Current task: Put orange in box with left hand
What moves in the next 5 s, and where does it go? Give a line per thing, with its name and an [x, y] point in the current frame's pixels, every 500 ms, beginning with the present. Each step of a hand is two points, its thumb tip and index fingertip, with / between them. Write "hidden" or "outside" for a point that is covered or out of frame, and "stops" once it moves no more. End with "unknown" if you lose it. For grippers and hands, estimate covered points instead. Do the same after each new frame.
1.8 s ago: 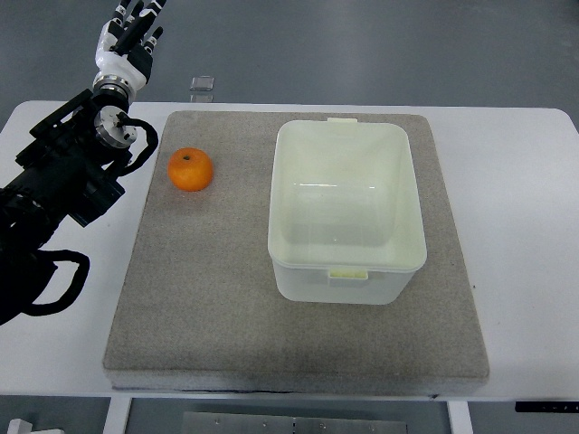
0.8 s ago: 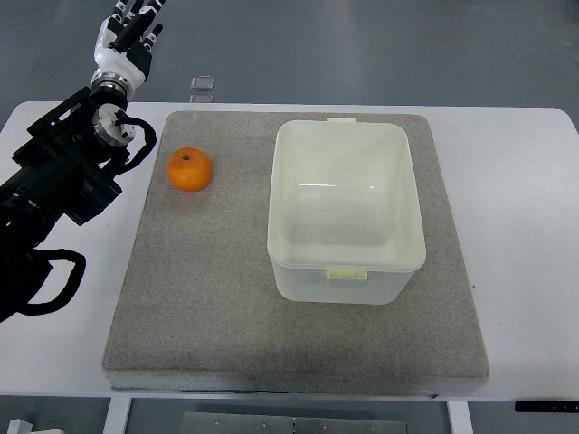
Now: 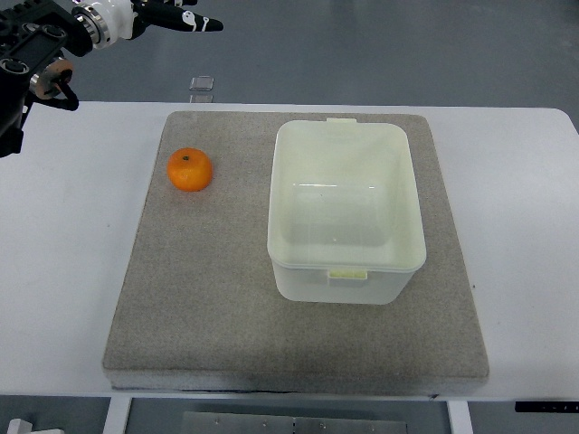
orange: [190, 170] [190, 170] [190, 170] [190, 170] [190, 170] [190, 170] [190, 170] [187, 173] [187, 174] [191, 166] [220, 123]
left robot hand: [223, 26]/[210, 0] [197, 117]/[229, 56] [143, 167]/[208, 128] [145, 181]/[205, 145] [172, 187]/[225, 147] [174, 193]/[227, 154] [175, 198]/[227, 160] [176, 202]/[216, 173] [180, 202]/[212, 179] [187, 194]/[218, 170] [225, 153]/[249, 119]

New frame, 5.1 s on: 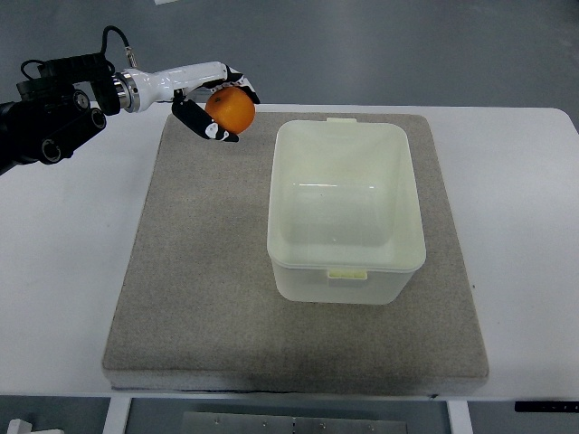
orange: [230, 110] [264, 62] [333, 61] [375, 60] [340, 116] [341, 138] [317, 169] [309, 186] stops
left robot hand: [238, 140]/[259, 103] [279, 90]/[290, 45] [344, 93]/[367, 43] [381, 97]/[417, 42] [340, 153]/[380, 108] [340, 174]/[381, 133] [341, 171]/[397, 98] [350, 121]/[404, 17] outside [147, 1]/[118, 0] [162, 10]/[136, 7]

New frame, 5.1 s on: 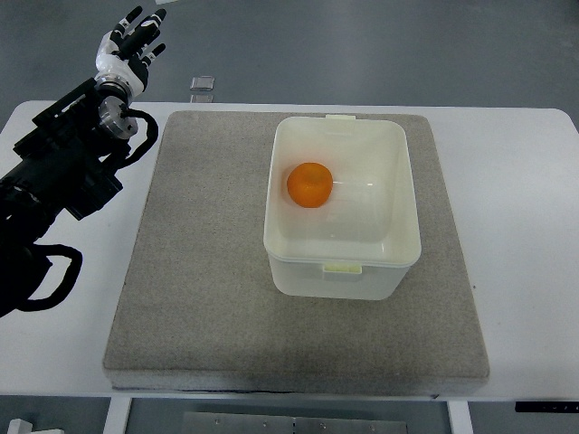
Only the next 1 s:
left robot hand: [165, 12]/[140, 8] [144, 0]/[122, 0] [106, 0]/[87, 0]

